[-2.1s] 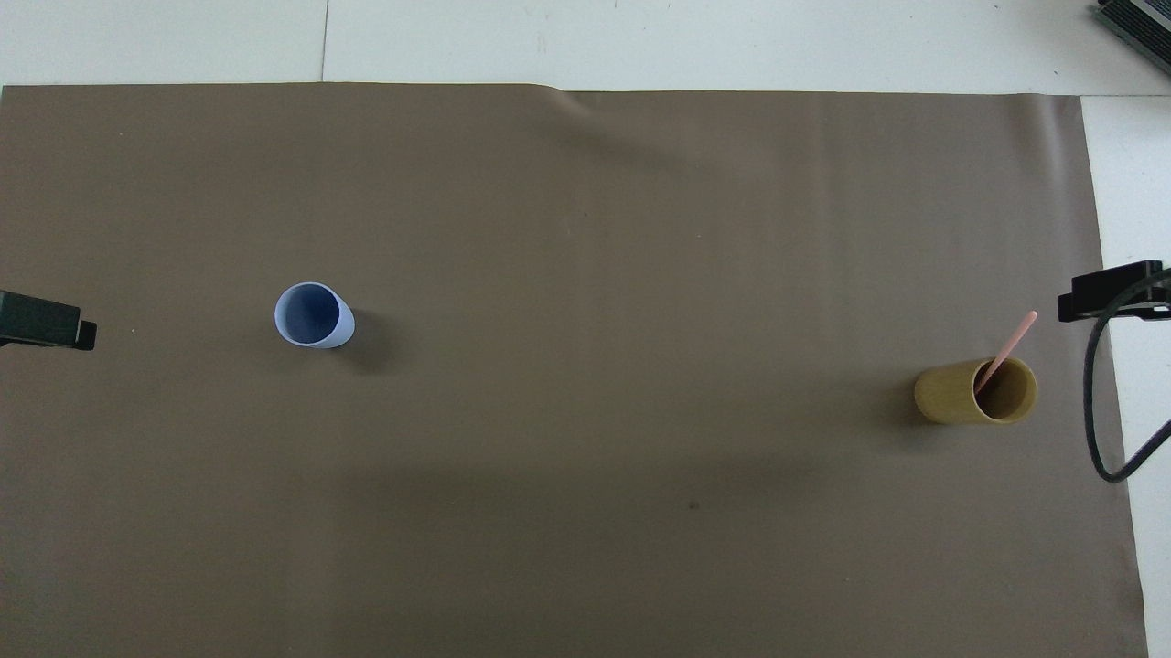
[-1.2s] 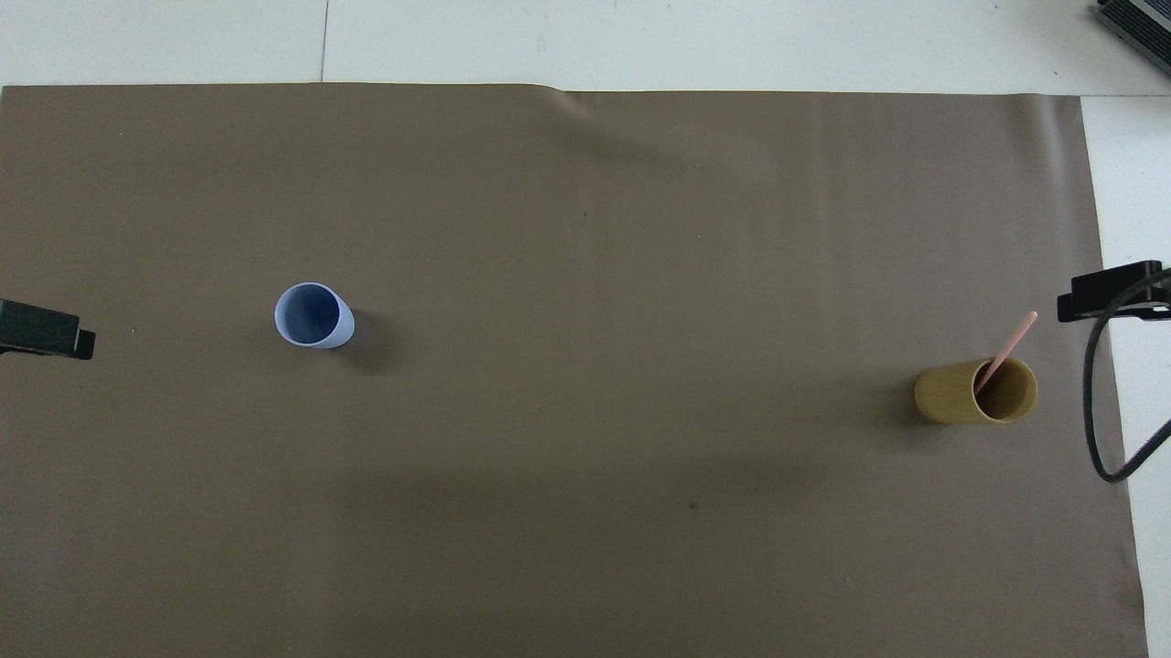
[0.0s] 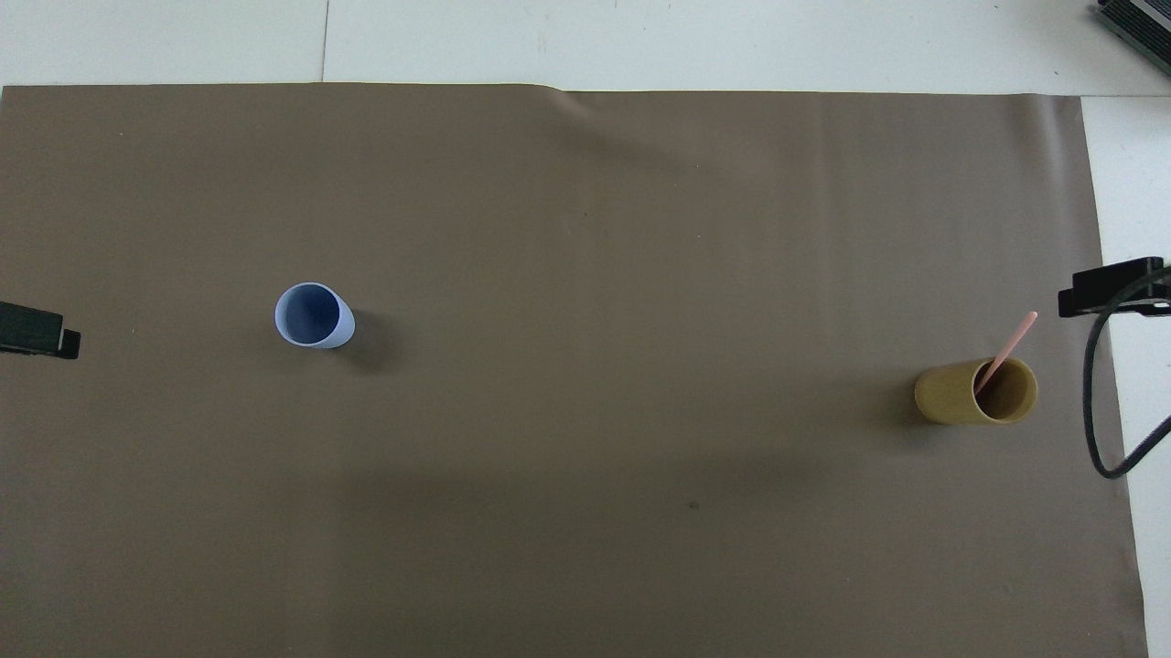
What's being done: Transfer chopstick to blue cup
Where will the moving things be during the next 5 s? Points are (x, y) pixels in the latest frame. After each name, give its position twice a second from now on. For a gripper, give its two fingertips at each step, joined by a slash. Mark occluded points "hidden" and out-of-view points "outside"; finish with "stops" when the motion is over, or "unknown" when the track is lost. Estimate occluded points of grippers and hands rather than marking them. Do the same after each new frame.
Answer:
blue cup: (315, 316) (315, 316) (315, 316) (315, 316) (314, 318) (313, 319) (313, 316) (348, 293) (554, 318) (618, 337) (615, 340)
robot's left gripper: (68, 333)/outside (136, 295)/(37, 297) (241, 279)/(160, 283) (294, 308)/(222, 310) (305, 314)/(236, 316) (283, 317)/(272, 317) (277, 304)/(273, 304) (403, 298)/(399, 298) (548, 321)/(544, 322) (583, 337)/(579, 338) (578, 348)/(574, 348)
robot's right gripper: outside/(1069, 294) (1157, 269)/(1055, 261) (1158, 270)/(1057, 261) (1147, 268)/(1046, 262) (1146, 268)/(1045, 262) (1146, 268)/(1045, 262) (1146, 268)/(1045, 262) (1146, 268)/(1045, 262) (1146, 268)/(1045, 262) (1146, 268)/(1045, 262) (1144, 278)/(1043, 271)

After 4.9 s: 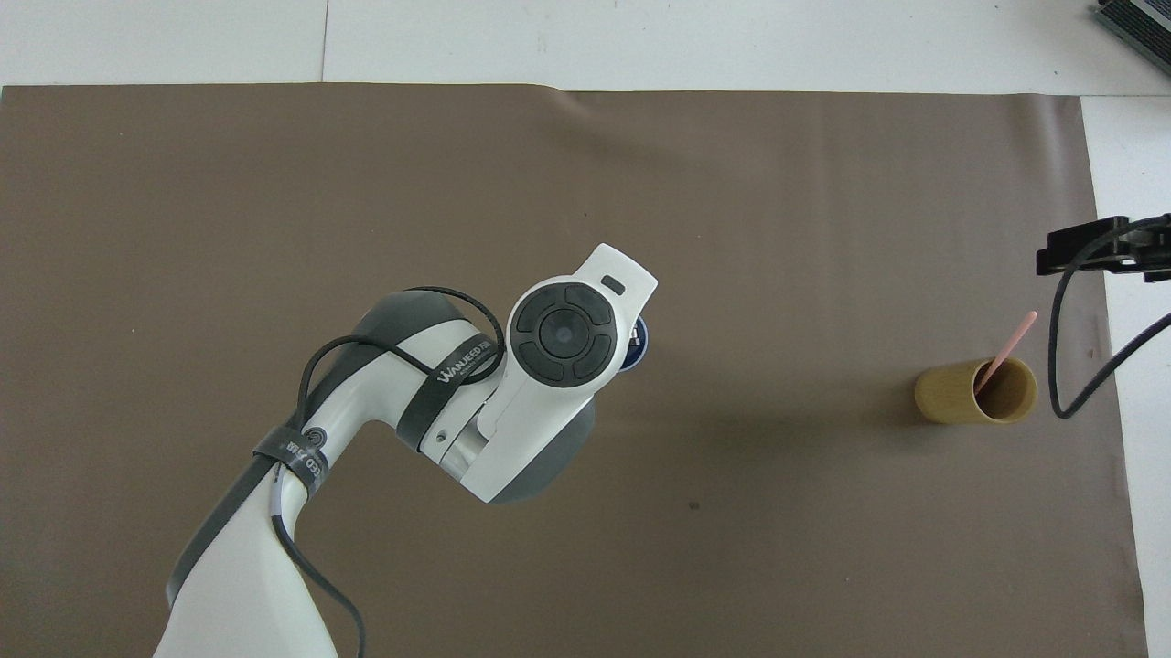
pink chopstick: (999, 362) (999, 362) (999, 362) (999, 362) (999, 362) (1004, 366) (1031, 376) (993, 366) (809, 327) (649, 313) (610, 321)
robot's left gripper: (577, 346)/(573, 347) (588, 351)/(584, 351) (598, 325)/(550, 335) (527, 277)/(449, 295) (359, 263)/(271, 275) (214, 295)/(124, 294) (146, 291)/(42, 288) (91, 327)/outside (78, 331)/outside (85, 328)/outside (94, 327)/outside
robot's right gripper: (1144, 276)/(1043, 270) (1145, 274)/(1043, 267) (1153, 262)/(1053, 254) (1090, 284)/(1004, 277) (1063, 318)/(1010, 317) (1032, 319)/(1025, 319) (1108, 338)/(1100, 338) (1048, 322)/(1038, 323) (827, 291)/(817, 292) (689, 266)/(680, 267) (636, 276)/(628, 278)

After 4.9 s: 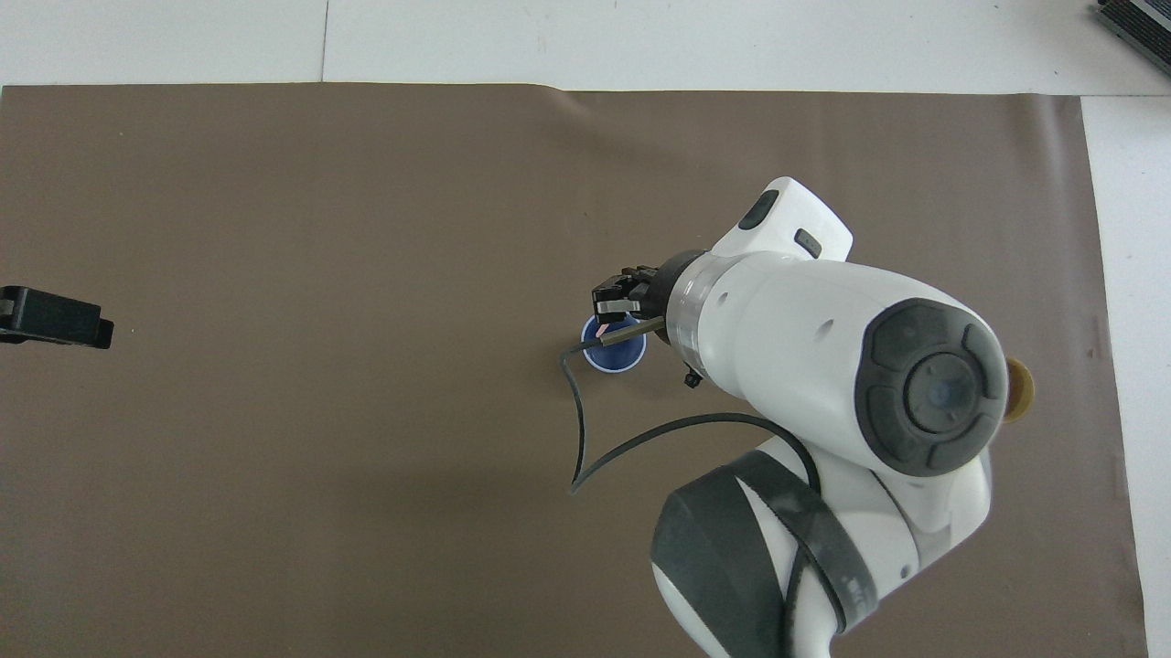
robot's right gripper: (636, 275)/(628, 276) (640, 294)/(633, 296) (640, 299)/(632, 301) (637, 301)/(629, 303) (662, 298)/(598, 308) (746, 270)/(660, 274) (950, 300)/(853, 289) (1033, 305)/(927, 297) (1032, 296)/(927, 292) (1044, 293)/(938, 287) (1073, 310)/(965, 302)

